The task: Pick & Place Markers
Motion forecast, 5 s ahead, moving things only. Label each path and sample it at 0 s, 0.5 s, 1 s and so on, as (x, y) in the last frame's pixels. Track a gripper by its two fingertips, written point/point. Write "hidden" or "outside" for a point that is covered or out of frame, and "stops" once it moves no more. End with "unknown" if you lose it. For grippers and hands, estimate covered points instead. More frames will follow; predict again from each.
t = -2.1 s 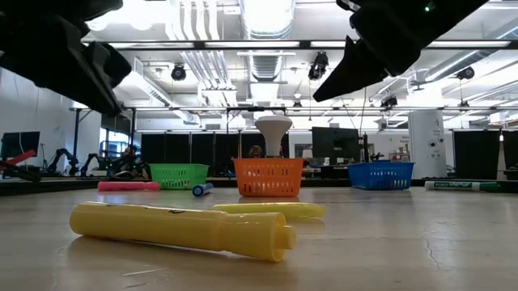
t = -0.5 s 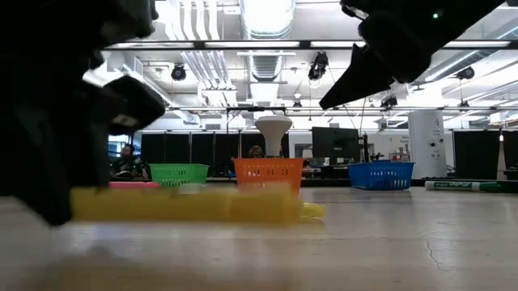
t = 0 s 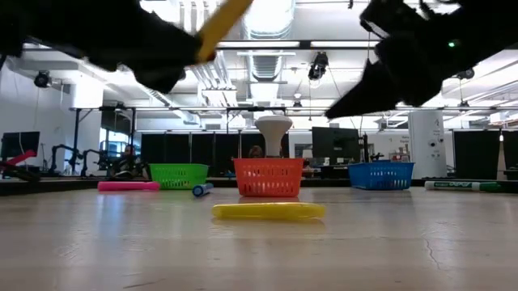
thick yellow highlighter: (226, 16) (219, 2) (219, 1) (219, 1) (274, 28) (348, 95) (375, 145) hidden hidden hidden hidden
robot's left gripper: (204, 63)/(198, 57) (216, 19)/(213, 13) (218, 22)/(215, 17) (217, 24)/(214, 18) (214, 52)/(212, 44) (193, 63)/(192, 61) (192, 63)/(192, 63) (194, 68)/(194, 68) (183, 88)/(183, 88) stops
robot's right gripper: (327, 116)/(327, 116) (285, 0)/(283, 12) outside outside outside (344, 95)/(346, 95) (359, 145)/(362, 145) (365, 152)/(372, 150) (381, 123)/(383, 123) (451, 107)/(451, 108) outside

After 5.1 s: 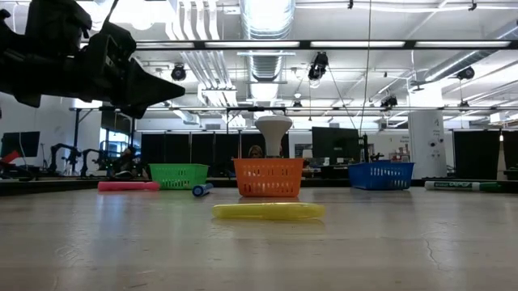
pink-capped marker: hidden hidden hidden (508, 154) (324, 132) (271, 152) hidden hidden hidden hidden hidden
robot's left gripper: (182, 92)/(182, 92) (183, 94)/(183, 94) (172, 85)/(172, 85) (170, 81)/(170, 81) (170, 82)/(170, 82) (170, 83)/(170, 83) (170, 90)/(170, 89) (164, 95)/(164, 94) (64, 128)/(54, 124) outside outside
robot's right gripper: outside outside outside outside (289, 123)/(292, 126) (257, 150)/(263, 152) (264, 146)/(273, 150) (260, 81)/(261, 81) (274, 75)/(274, 75) (276, 67)/(276, 67) (276, 65)/(276, 65)

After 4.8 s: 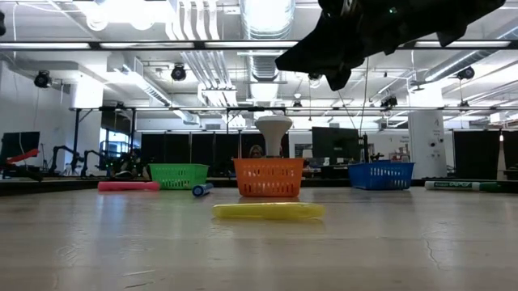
green highlighter: hidden hidden (109, 91) (143, 129) (176, 167) hidden hidden hidden hidden hidden hidden
robot's left gripper: outside outside (120, 86)/(120, 86) (192, 109)/(193, 109) (186, 156)/(187, 155) (178, 149)/(183, 148) (157, 147)/(160, 145) (173, 151)/(179, 147) (190, 177)/(197, 177) (192, 184)/(200, 184) (175, 193)/(181, 195)

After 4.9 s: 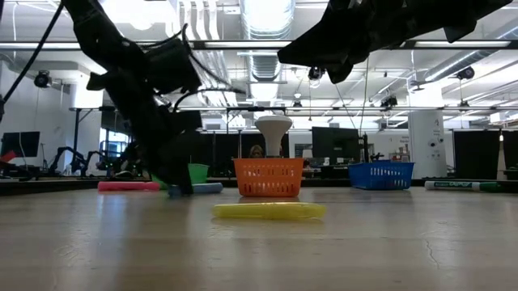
blue highlighter: (196, 189) (179, 176) (170, 148) (197, 60) (219, 15) (228, 18) (240, 25) (311, 70) (366, 127) (373, 157) (374, 165)
robot's left gripper: (183, 190)/(189, 191) (160, 200)/(162, 202) (152, 164)/(153, 163) (188, 83)/(188, 79) (222, 34)/(220, 30) (226, 39)/(225, 34) (228, 45)/(226, 38) (211, 61)/(210, 54) (207, 62)/(205, 55) stops
robot's right gripper: (278, 59)/(278, 59) (278, 59)/(278, 59) (282, 61)/(282, 61) (302, 58)/(302, 59) (275, 1)/(275, 17) outside/(238, 7) outside (307, 54)/(309, 55) (352, 125)/(355, 125) (361, 153)/(364, 152) (360, 150)/(364, 150)

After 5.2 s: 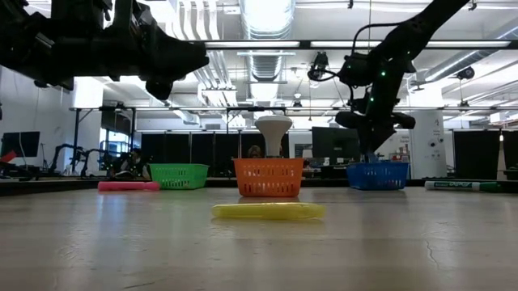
green Expo marker: (463, 186) (463, 186) (463, 186) (463, 186) (463, 186) (461, 184) (461, 177) (429, 151) (330, 144) hidden hidden
robot's left gripper: (207, 62)/(205, 55) (207, 62)/(206, 57) (206, 61)/(205, 59) (206, 61)/(205, 59) (206, 61)/(205, 59) (206, 61)/(205, 59) (206, 63)/(206, 61) (216, 71)/(215, 63) (207, 70)/(206, 66) (194, 70)/(193, 68) (189, 77)/(188, 74)
robot's right gripper: (363, 154)/(369, 154) (392, 140)/(395, 140) (431, 161)/(433, 160) (445, 182)/(452, 179) (446, 188)/(451, 185) (447, 192)/(452, 189) (446, 182)/(448, 181) (402, 137)/(405, 139) (294, 89)/(297, 94) (263, 134)/(268, 139) (269, 127)/(276, 132)

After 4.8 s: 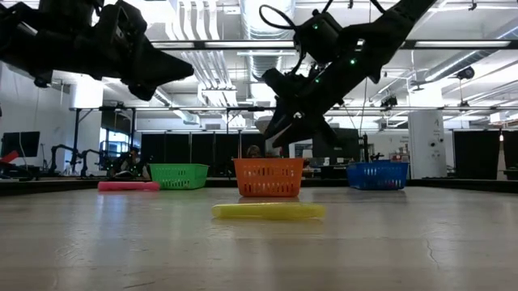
pink highlighter: (129, 186) (129, 186) (129, 186) (129, 186) (133, 178) (145, 156) (156, 134) (174, 106) (201, 74) (213, 79) (213, 79)
robot's left gripper: (191, 73)/(190, 71) (179, 96)/(179, 94) (149, 123)/(149, 124) (129, 156)/(130, 157) (131, 172)/(133, 176) (125, 185)/(127, 188) (119, 172)/(120, 173) (186, 95)/(186, 93) (205, 74)/(203, 70) (217, 77)/(215, 73) (218, 76)/(216, 73)
robot's right gripper: (264, 139)/(272, 145) (278, 114)/(280, 116) (286, 84)/(286, 84) (292, 75)/(292, 75) (292, 75)/(292, 75) (292, 75)/(292, 75) (300, 84)/(300, 84) (312, 111)/(312, 111) (278, 51)/(278, 53) (230, 46)/(237, 59) (208, 44)/(214, 54)

